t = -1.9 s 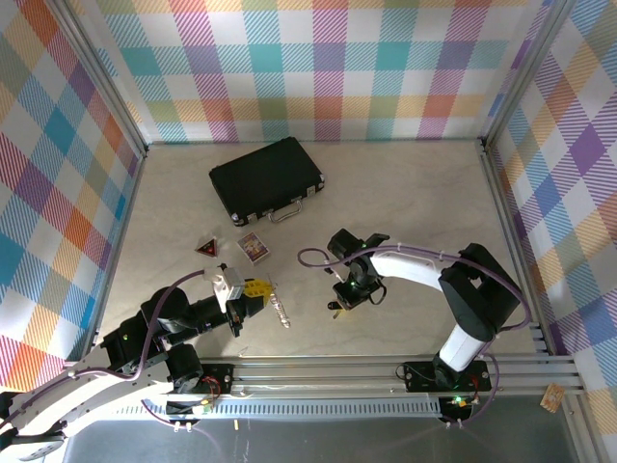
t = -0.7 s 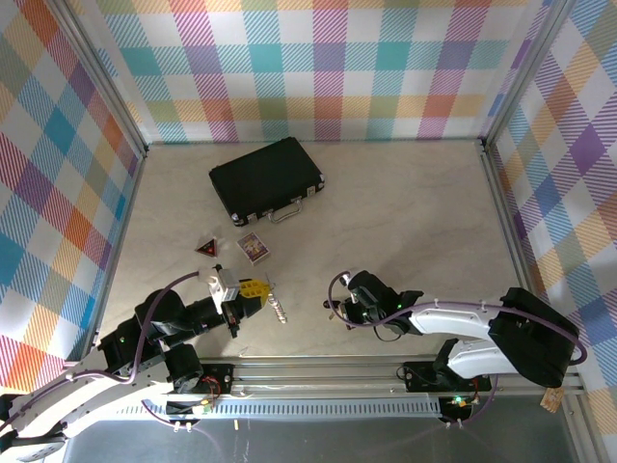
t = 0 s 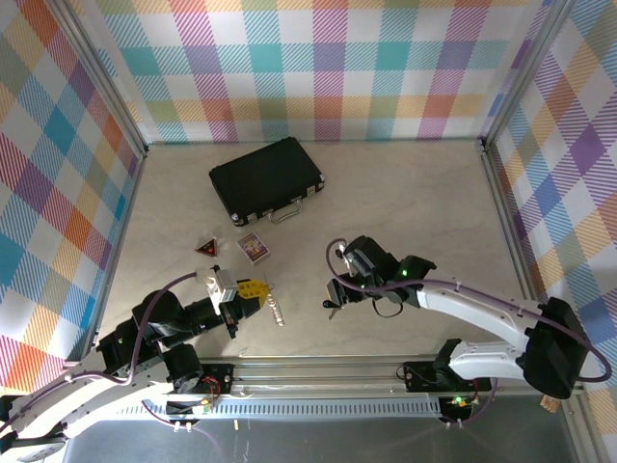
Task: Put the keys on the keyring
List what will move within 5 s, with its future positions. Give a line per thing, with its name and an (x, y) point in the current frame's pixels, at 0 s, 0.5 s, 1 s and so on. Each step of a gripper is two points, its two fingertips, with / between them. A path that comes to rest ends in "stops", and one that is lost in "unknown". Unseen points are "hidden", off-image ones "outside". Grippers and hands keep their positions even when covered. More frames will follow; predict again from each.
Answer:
robot's right gripper: (333, 290)/(349, 284) (336, 293)/(348, 287) (338, 302)/(345, 298) (339, 302)/(343, 299) (340, 302)/(343, 301) (342, 305)/(342, 305) (339, 308)/(340, 308) (340, 294)/(340, 294) (344, 297)/(349, 296) (349, 293)/(365, 290) (349, 299)/(362, 297)

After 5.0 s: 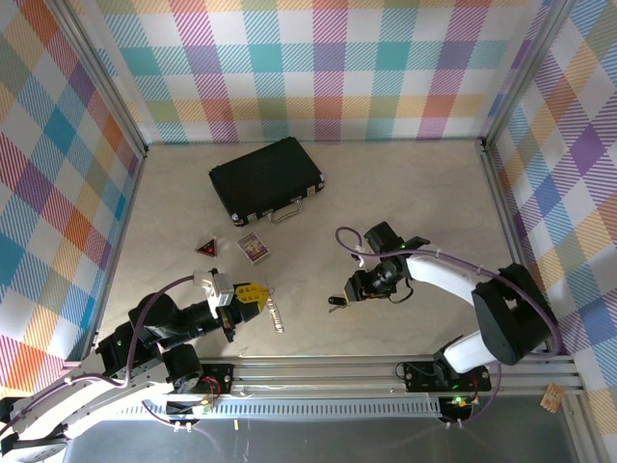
metal keyring holder with rings: (274, 308) (276, 309) (277, 309) (276, 309) (282, 310) (289, 312) (294, 313) (298, 313) (304, 313) (303, 310) (298, 309)
key with black tag: (337, 304) (336, 304) (336, 304) (336, 304) (335, 302) (334, 300) (330, 299) (324, 300) (319, 300) (313, 300) (310, 300)
robot's left gripper: (269, 291)/(269, 292) (270, 292)/(270, 293) (270, 292)/(271, 293) (270, 292)/(271, 293) (274, 292)/(274, 292) (281, 286)/(281, 286) (294, 300)/(294, 300) (300, 297)/(300, 297) stops
robot's right gripper: (348, 299)/(361, 297) (344, 302)/(353, 302) (345, 302)/(350, 302) (347, 302)/(347, 302) (344, 290)/(344, 290) (338, 292)/(338, 291) (332, 300)/(332, 299) (325, 299)/(325, 298) (321, 294)/(321, 293) (313, 299)/(313, 298) (311, 297)/(311, 296)

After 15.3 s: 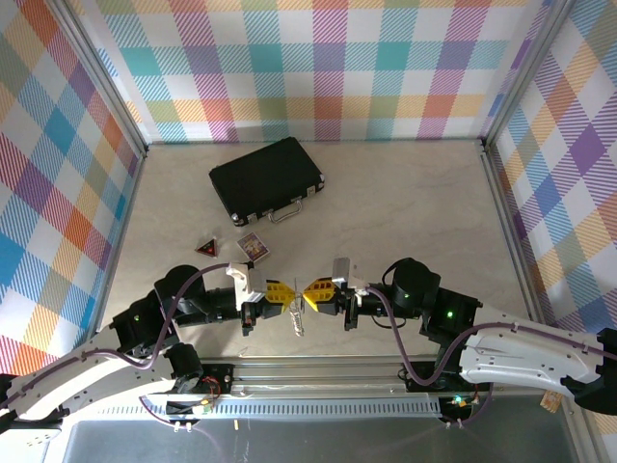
robot's left gripper: (295, 294)/(295, 294) (296, 295)/(296, 295) (297, 298)/(297, 298) (297, 298)/(297, 299) (296, 294)/(296, 294) (300, 291)/(300, 291) (307, 291)/(307, 291) stops
robot's right gripper: (305, 295)/(305, 294) (305, 297)/(305, 296) (304, 302)/(304, 301) (304, 304)/(304, 303) (306, 302)/(306, 301) (316, 306)/(317, 293) (318, 297)/(320, 285) (320, 299)/(321, 289) (317, 300)/(319, 285) (313, 300)/(314, 289) (312, 298)/(312, 297)

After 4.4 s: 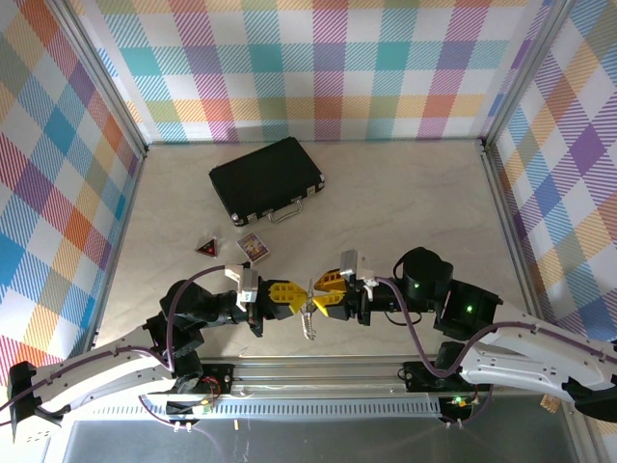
robot's right gripper: (314, 300)/(315, 288) (312, 298)/(312, 297) (311, 302)/(311, 301) (316, 303)/(316, 302) (315, 300)/(315, 300) (316, 303)/(316, 302) (316, 303)/(316, 302) (316, 305)/(317, 291) (316, 299)/(317, 284) (316, 294)/(316, 293) (319, 298)/(319, 297)

